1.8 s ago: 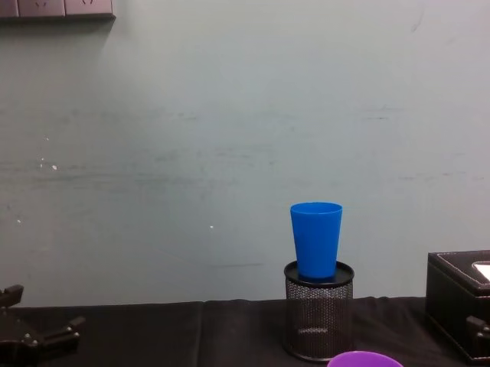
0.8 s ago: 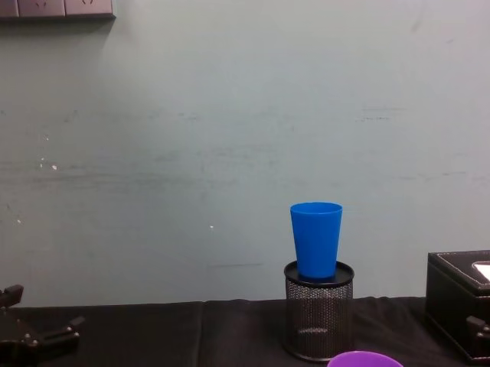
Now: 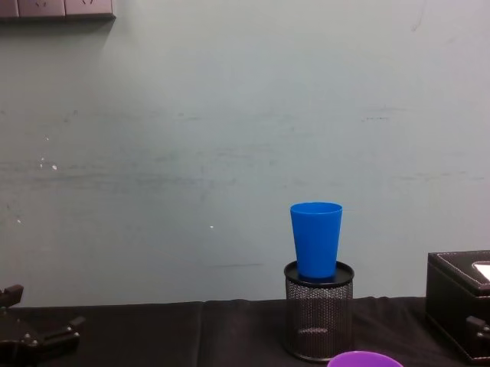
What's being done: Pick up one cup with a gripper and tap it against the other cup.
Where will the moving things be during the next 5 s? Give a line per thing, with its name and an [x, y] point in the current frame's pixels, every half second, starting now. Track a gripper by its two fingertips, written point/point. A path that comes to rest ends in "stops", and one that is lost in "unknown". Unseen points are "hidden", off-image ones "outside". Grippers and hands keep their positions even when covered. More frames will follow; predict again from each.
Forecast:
purple plastic cup: [364, 362] [364, 362] [364, 362] [364, 362] [364, 362] [364, 362] [364, 362] [364, 362] [365, 362] [365, 361] [365, 333]
robot's right gripper: [472, 325]/outside [472, 325]/outside [472, 325]/outside [472, 325]/outside [475, 342]/outside outside outside outside/[378, 359] outside/[368, 355] outside/[363, 360] [330, 337]/[361, 303]

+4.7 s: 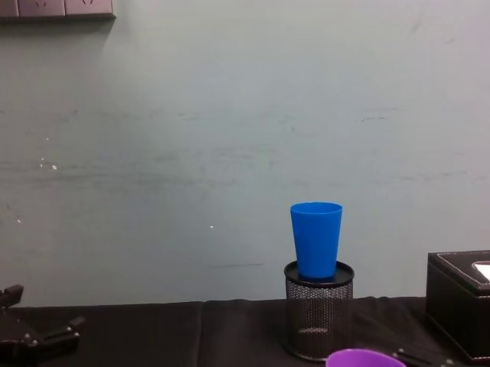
purple plastic cup: [365, 361] [365, 314] [362, 274] [363, 275] [362, 275] [362, 274] [362, 274] [362, 274] [362, 274] [367, 278] [348, 278]
robot's right gripper: outside/[363, 359] [328, 297]/[358, 267] [325, 252]/[356, 228] [326, 253]/[356, 230] [326, 252]/[356, 229] [325, 252]/[356, 229] [325, 252]/[356, 229] [325, 252]/[356, 229] [325, 252]/[356, 229] [331, 255]/[361, 232] [320, 254]/[351, 233]

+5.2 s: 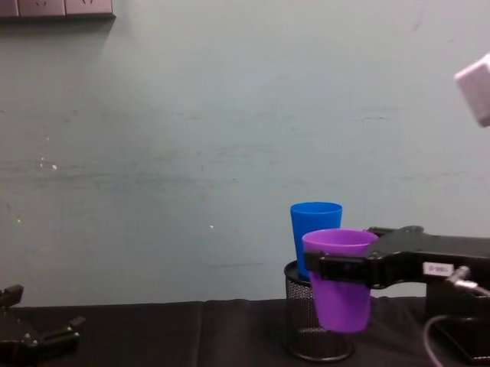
purple plastic cup: [341, 278] [328, 266] [321, 255] [321, 246] [321, 236] stops
robot's right gripper: [306, 260]/[338, 240] [290, 245]/[322, 228] [291, 238]/[322, 222] [292, 231]/[323, 216] [294, 217]/[325, 204] stops

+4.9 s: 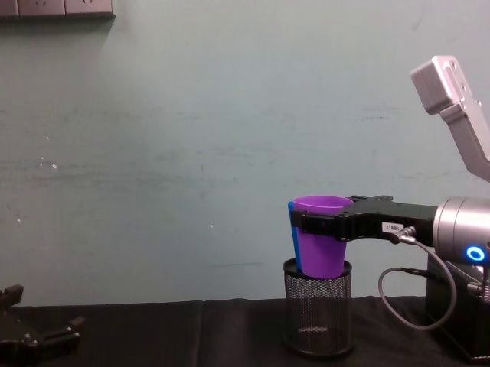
purple plastic cup: [322, 236] [322, 236] [322, 236] [322, 239] [331, 268] [342, 305] [356, 347] [362, 358] [357, 361] stops
robot's right gripper: [294, 218]/[326, 205] [294, 218]/[326, 205] [294, 218]/[326, 205] [293, 219]/[324, 205] [295, 238]/[326, 221] [306, 278]/[337, 253] [323, 348]/[355, 315] outside/[357, 350] outside/[355, 357] outside/[361, 353] outside/[362, 343]

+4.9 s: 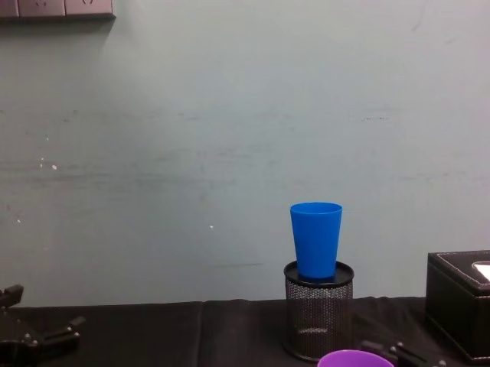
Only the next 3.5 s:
robot's right gripper: outside/[362, 350] [339, 323]/[388, 293] [404, 325]/[465, 308] [414, 340]/[477, 324] stops

